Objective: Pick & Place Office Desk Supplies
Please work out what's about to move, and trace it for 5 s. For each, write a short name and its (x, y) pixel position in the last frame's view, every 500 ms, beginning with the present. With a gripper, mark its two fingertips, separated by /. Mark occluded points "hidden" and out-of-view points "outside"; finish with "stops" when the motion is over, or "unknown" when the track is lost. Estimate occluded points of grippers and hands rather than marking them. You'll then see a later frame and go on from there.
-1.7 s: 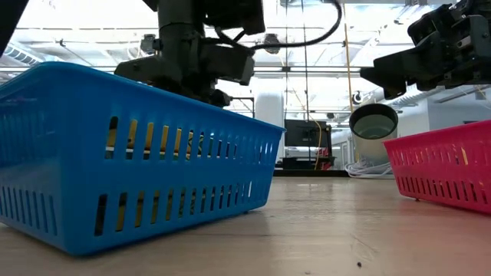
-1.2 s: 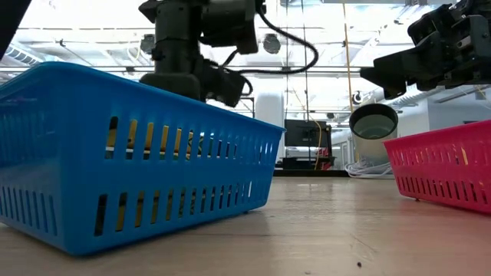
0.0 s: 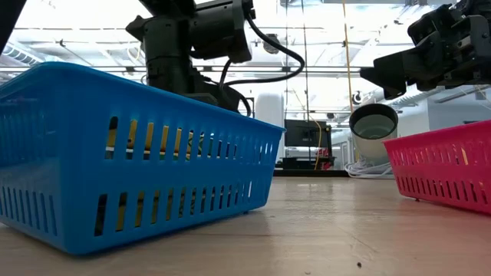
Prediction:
robot's left gripper: (183, 199)/(184, 199) (190, 185)/(190, 185) (195, 174)/(195, 173) (192, 175)/(199, 171) (200, 174)/(205, 169) (201, 175)/(205, 171) (198, 175)/(203, 173) (199, 175)/(205, 174) (201, 175)/(208, 174) (204, 172)/(208, 170) (197, 169)/(192, 169)

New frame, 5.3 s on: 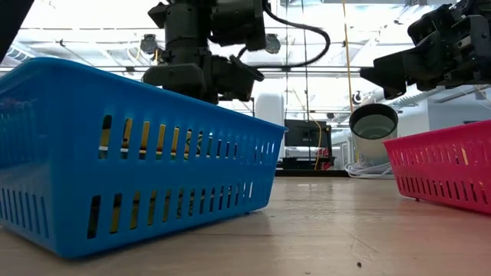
scissors with coral handles: hidden hidden hidden hidden hidden hidden (356, 12) (411, 29) (470, 77) (473, 114) (472, 113)
robot's left gripper: (198, 171)/(193, 172) (199, 178)/(194, 180) (203, 192)/(200, 196) (203, 194)/(202, 196) (203, 187)/(203, 187) (250, 141)/(250, 141) (328, 39)/(328, 39) outside (480, 37)/(481, 37) (476, 103)/(478, 102) (465, 99)/outside

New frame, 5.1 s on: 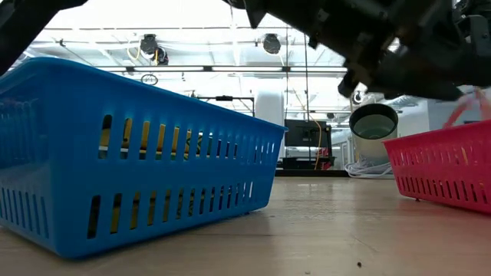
blue plastic basket: (124, 155) (124, 155) (124, 155) (124, 155) (124, 155) (124, 155) (124, 155) (123, 156) (124, 138) (143, 88) (186, 35)
robot's left gripper: (462, 88)/outside (395, 40)/(412, 23) (245, 44)/(252, 26) (180, 40)/(191, 20) (97, 71)/(113, 52) (72, 100)/(91, 74) (67, 129)/(86, 101) (53, 176)/(72, 156) (66, 176)/(71, 172) (95, 122)/(96, 121) (126, 25)/(126, 24)

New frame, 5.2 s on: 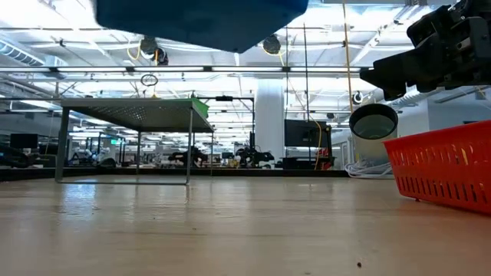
blue plastic basket: (203, 14) (211, 18) (183, 30) (155, 48) (126, 67) (111, 81) (115, 86) stops
robot's left gripper: (147, 8)/(147, 7) (175, 20)/(175, 20) (155, 38)/(156, 38) (118, 42)/(118, 42) (83, 75)/(84, 74) (85, 87)/(87, 86) (94, 93)/(94, 93) (89, 95)/(93, 94) (93, 88)/(104, 84) (86, 78)/(109, 68) (108, 59)/(122, 44)

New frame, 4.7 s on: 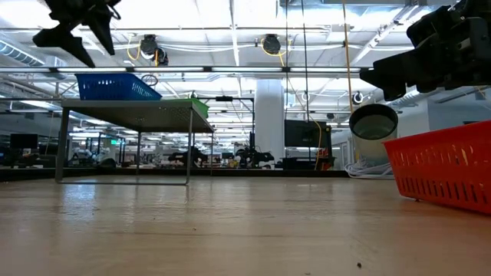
robot's left gripper: (95, 70)/(115, 56) (126, 50)/(135, 31) (167, 13)/outside (132, 5)/outside (112, 39)/(86, 18) (113, 42)/(89, 24) stops
robot's right gripper: (377, 90)/(365, 97) (377, 90)/(365, 97) (377, 90)/(365, 97) (377, 91)/(365, 98) (377, 91)/(365, 98) (377, 91)/(365, 98) (377, 91)/(365, 98) (375, 74)/(363, 83) (369, 47)/(357, 62) (356, 64)/(353, 77) (367, 75)/(372, 89)

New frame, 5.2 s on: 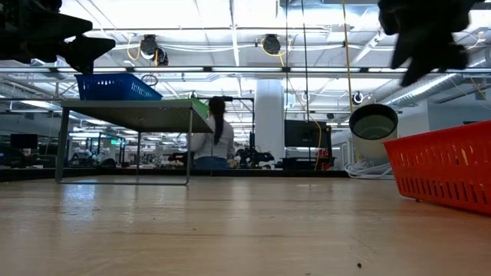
red plastic basket: (449, 166) (449, 166) (449, 166) (449, 166) (449, 166) (449, 166) (453, 167) (416, 55) (307, 37) (212, 23) (183, 27)
robot's right gripper: (388, 74)/(397, 89) (478, 78)/outside outside outside outside outside outside (444, 95)/(444, 96) (322, 67)/(322, 67) (236, 47)/(236, 47) (206, 49)/(206, 49)

